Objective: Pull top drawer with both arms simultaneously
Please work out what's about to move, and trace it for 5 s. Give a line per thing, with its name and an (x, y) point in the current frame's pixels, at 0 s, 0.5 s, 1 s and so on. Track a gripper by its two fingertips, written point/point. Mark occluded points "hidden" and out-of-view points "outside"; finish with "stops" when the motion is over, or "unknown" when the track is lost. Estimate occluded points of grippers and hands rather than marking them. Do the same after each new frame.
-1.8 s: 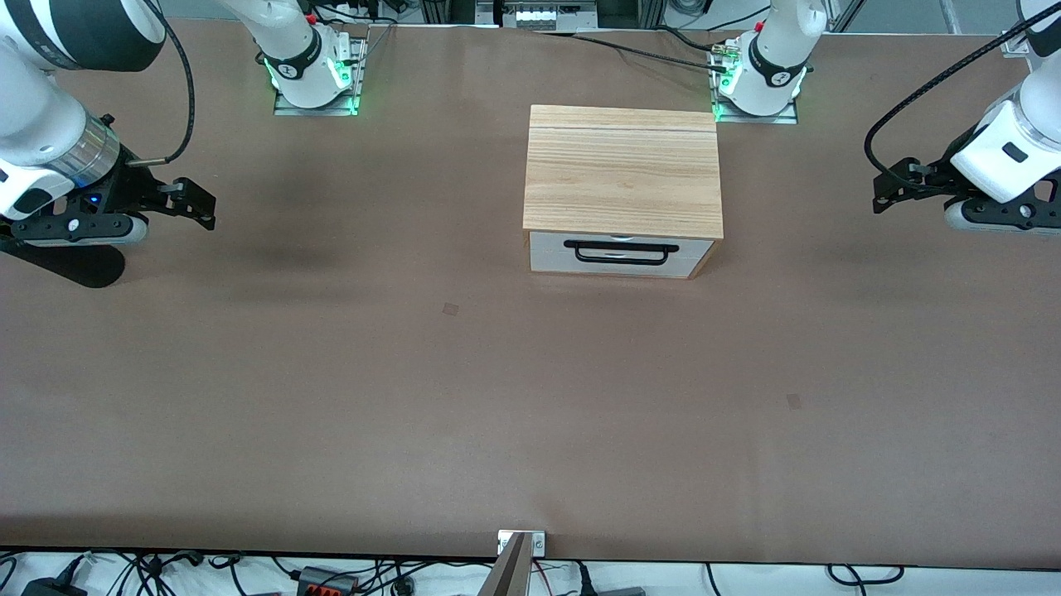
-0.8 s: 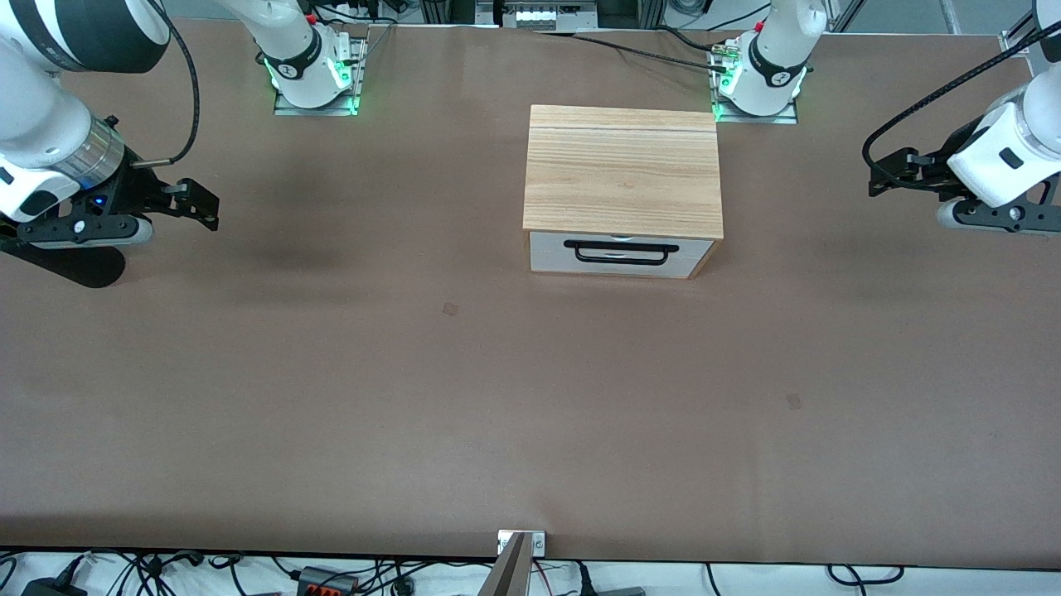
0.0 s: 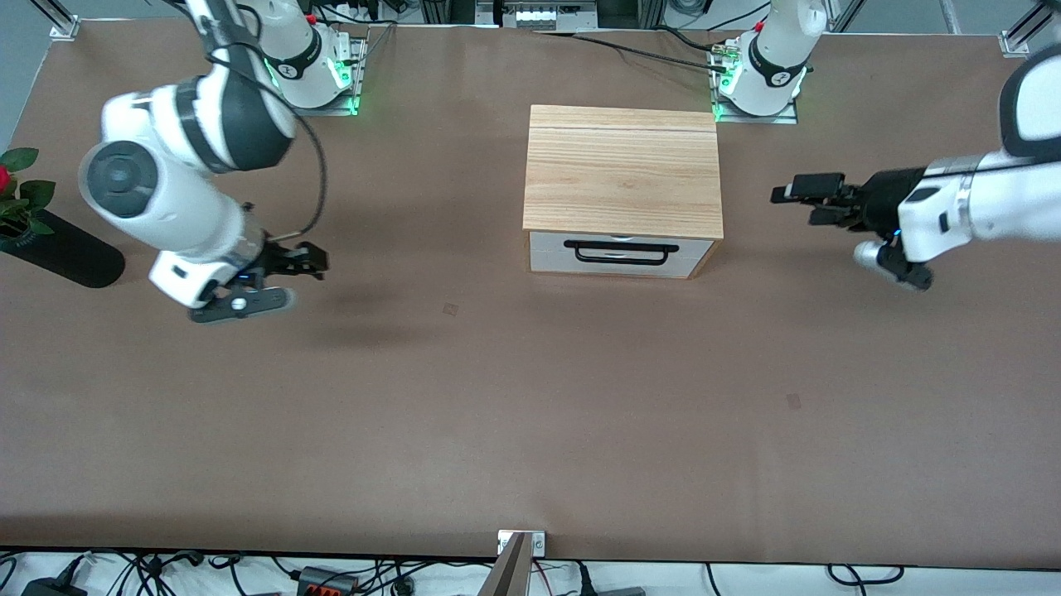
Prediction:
robot's left gripper: (772, 196)/(806, 217) (742, 218)/(744, 244) (714, 240)/(703, 263) (693, 249)/(682, 266) (677, 250)/(670, 265) (675, 250)/(668, 264) (675, 250)/(668, 265) (671, 249)/(665, 264) (667, 252)/(661, 265) (661, 252)/(656, 264) (656, 258)/(655, 262)
robot's right gripper: (266, 286)/(320, 276) (345, 295)/(397, 284) (452, 311)/(494, 311) (492, 306)/(524, 301) (492, 306)/(524, 301) (495, 305)/(527, 300) (501, 301)/(531, 296) (501, 301)/(531, 296) (509, 295)/(537, 288) (511, 295)/(538, 287) (536, 293)/(556, 279)

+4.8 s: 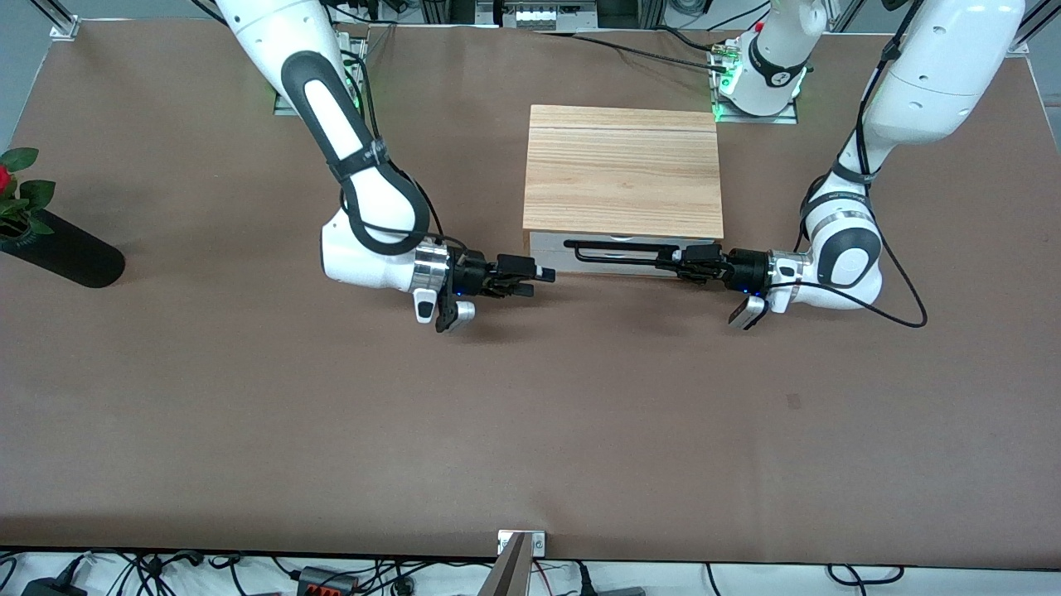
white-fronted top drawer with black handle: (622, 243) (622, 243) (622, 243) (622, 243) (622, 243) (622, 243) (622, 244) (622, 246) (622, 250) (622, 259) (622, 269)
robot's left gripper: (658, 255)/(655, 263) (656, 259)/(655, 262) (656, 259)/(655, 262) (656, 259)/(655, 262) (656, 259)/(655, 262) (656, 259)/(655, 262) (656, 259)/(655, 262) (656, 259)/(655, 263) (657, 267)/(656, 270) (656, 293)/(655, 296) (656, 310)/(655, 313)
robot's right gripper: (534, 290)/(554, 276) (537, 294)/(557, 280) (546, 287)/(565, 273) (563, 271)/(579, 258) (577, 267)/(593, 254) (589, 259)/(598, 250) (591, 253)/(597, 246) (592, 253)/(595, 249) (593, 261)/(595, 258) (591, 287)/(593, 283) (590, 304)/(593, 301)

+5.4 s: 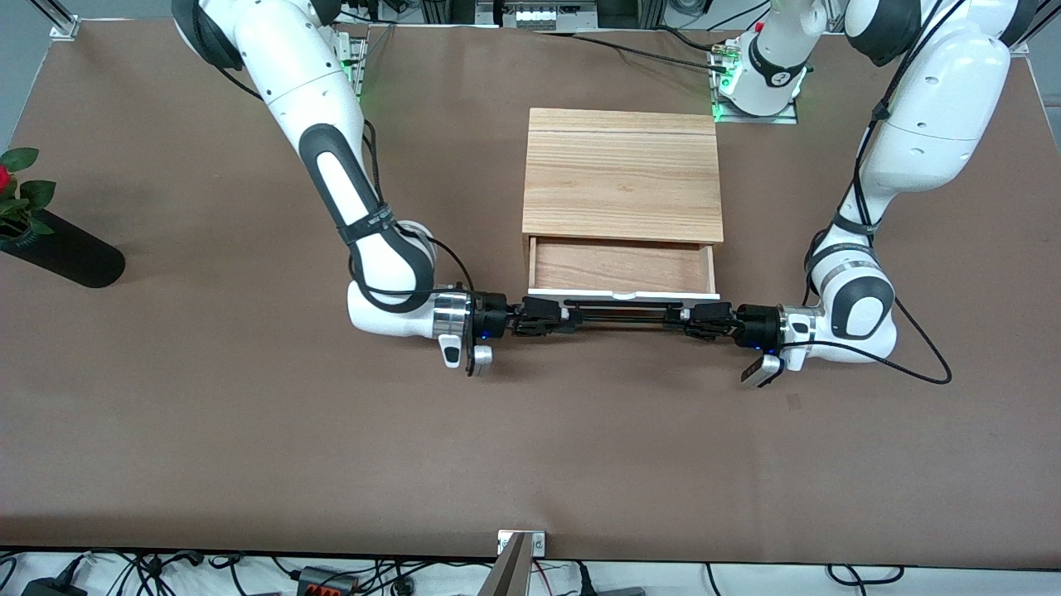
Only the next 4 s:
robot's left gripper: (664, 315)/(662, 320) (681, 314)/(672, 327) (709, 310)/(717, 324) (767, 310)/(804, 325) (837, 268)/(889, 284) (893, 222)/(962, 223) (892, 222)/(957, 223) (898, 213)/(965, 214) (898, 212)/(965, 213)
robot's right gripper: (576, 325)/(584, 317) (563, 333)/(574, 321) (514, 360)/(525, 365) (405, 362)/(424, 379) (253, 329)/(265, 350) (177, 324)/(204, 348) (135, 266)/(187, 281) (134, 240)/(188, 249) (141, 227)/(197, 234)

